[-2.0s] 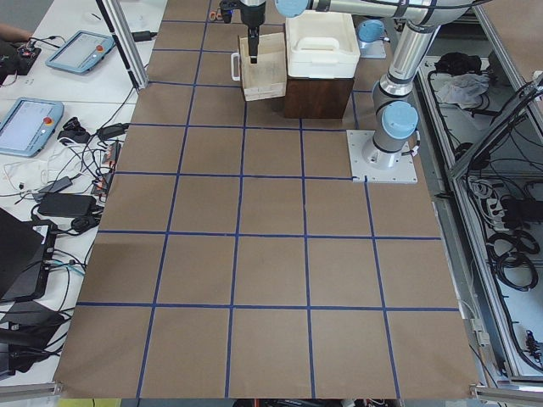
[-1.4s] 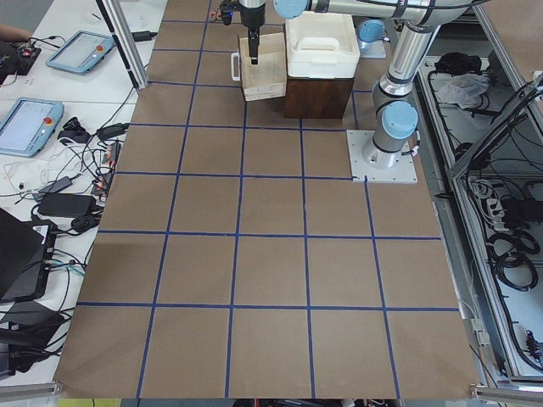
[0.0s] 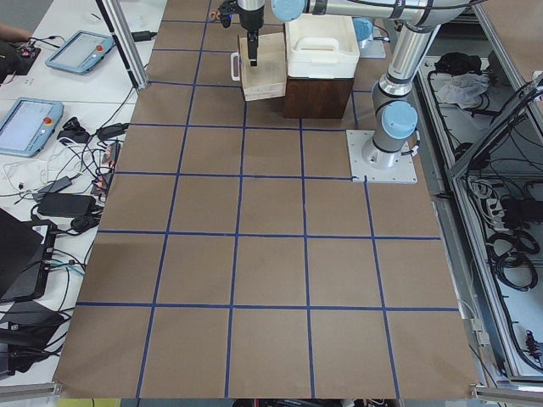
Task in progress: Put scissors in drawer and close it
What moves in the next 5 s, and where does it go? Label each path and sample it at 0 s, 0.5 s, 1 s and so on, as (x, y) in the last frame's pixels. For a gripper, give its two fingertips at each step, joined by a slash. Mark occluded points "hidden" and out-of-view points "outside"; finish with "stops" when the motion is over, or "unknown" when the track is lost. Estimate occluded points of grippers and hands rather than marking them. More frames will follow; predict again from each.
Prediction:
robot's right gripper: outside outside (233, 0)/outside (233, 5)/outside (230, 10)/(215, 6) (228, 11)/(215, 8) (227, 10)/(215, 7) (225, 8)/(216, 6) (225, 10)/(216, 8) (226, 11)/(218, 10) (226, 7)/(221, 6)

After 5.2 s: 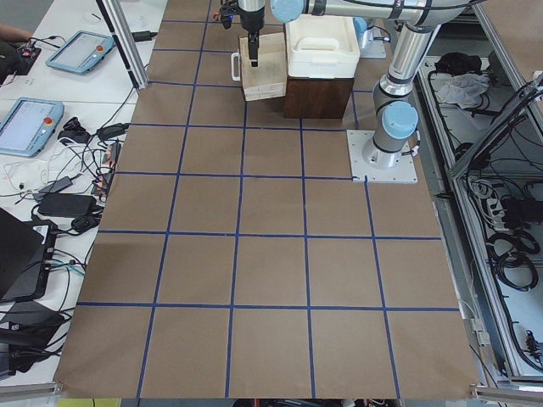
orange-handled scissors: (217, 14) (217, 14) (217, 14) (217, 14) (218, 14) (218, 13) hidden hidden hidden (244, 28) (252, 44)
robot's right gripper: (226, 4)/(222, 3) (226, 6)/(220, 5) (226, 10)/(215, 8) (227, 12)/(216, 11) (226, 12)/(217, 11) (224, 11)/(219, 11) (223, 2)/(218, 1) outside (244, 4)/(237, 5) (252, 26)/(245, 27) (259, 49)/(252, 49)

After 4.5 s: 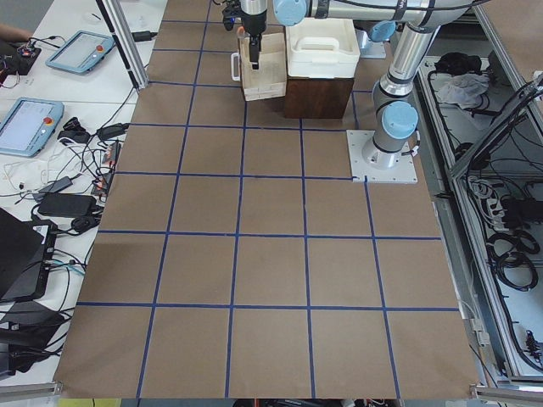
orange-handled scissors: (243, 27) (252, 44) (259, 60) (259, 72) stops
robot's left gripper: (256, 70)/(258, 53) (255, 70)/(258, 53) (255, 70)/(258, 53) (255, 71)/(258, 54) (254, 71)/(256, 54) (245, 70)/(248, 53) (232, 64)/(233, 47) (219, 61)/(221, 45) (216, 63)/(218, 48) (220, 66)/(222, 52) (226, 66)/(229, 53)
robot's right gripper: (252, 26)/(244, 26) (259, 48)/(252, 49) (264, 57)/(257, 58) (265, 59)/(257, 60) (271, 56)/(250, 57) (269, 42)/(248, 41) (266, 16)/(247, 12) outside outside outside outside

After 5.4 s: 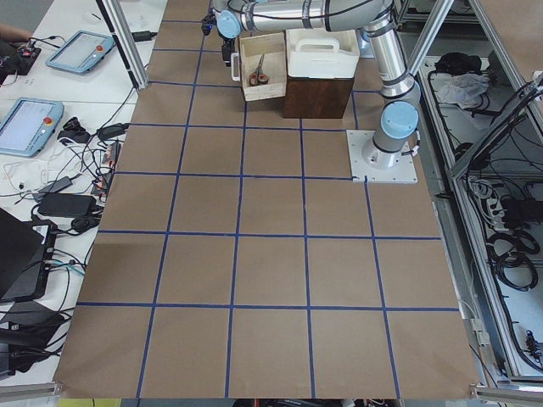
orange-handled scissors: (259, 72) (260, 71) (261, 71) (262, 70) (265, 69) (268, 69) (271, 68) (274, 68) (277, 68) (281, 68) (285, 68)
wooden drawer with white handle: (262, 66) (263, 66) (265, 66) (267, 65) (270, 64) (273, 64) (276, 64) (279, 64) (283, 64) (287, 64) (291, 64)
robot's left gripper: (229, 66)/(232, 53) (232, 65)/(236, 52) (235, 65)/(238, 51) (238, 63)/(241, 50) (242, 63)/(245, 50) (246, 63)/(249, 50) (248, 63)/(251, 50) (251, 61)/(254, 48) (255, 62)/(257, 49) (259, 62)/(261, 48) (264, 64)/(266, 49)

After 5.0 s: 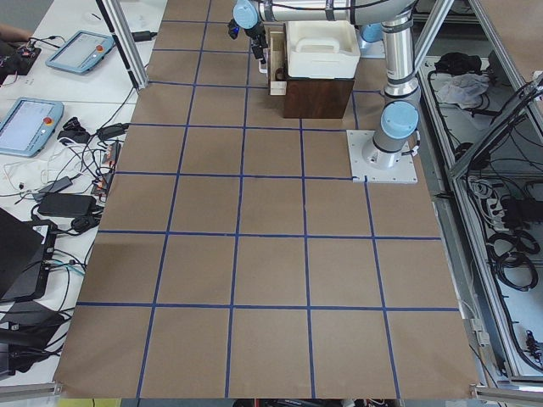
wooden drawer with white handle: (291, 64) (294, 64) (297, 64) (301, 64) stops
robot's left gripper: (264, 63)/(266, 49) (269, 62)/(270, 48) (273, 62)/(274, 48) (276, 62)/(277, 48) (281, 62)/(281, 47) (285, 61)/(285, 47) (279, 58)/(278, 43) (251, 52)/(252, 37) (241, 52)/(241, 37) (259, 57)/(257, 41) (270, 64)/(267, 47)

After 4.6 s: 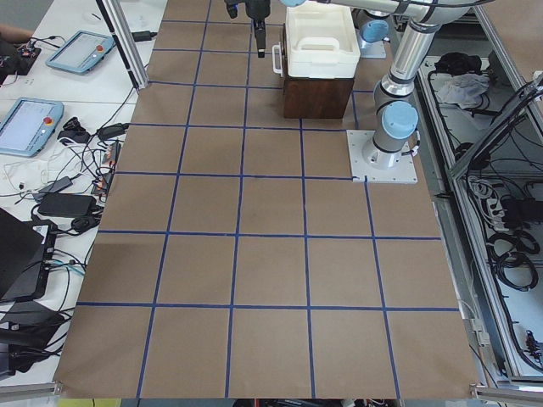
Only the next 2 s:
robot's left gripper: (262, 58)/(260, 43) (271, 65)/(268, 49) (267, 66)/(264, 49) (261, 66)/(258, 49) (261, 66)/(258, 49)

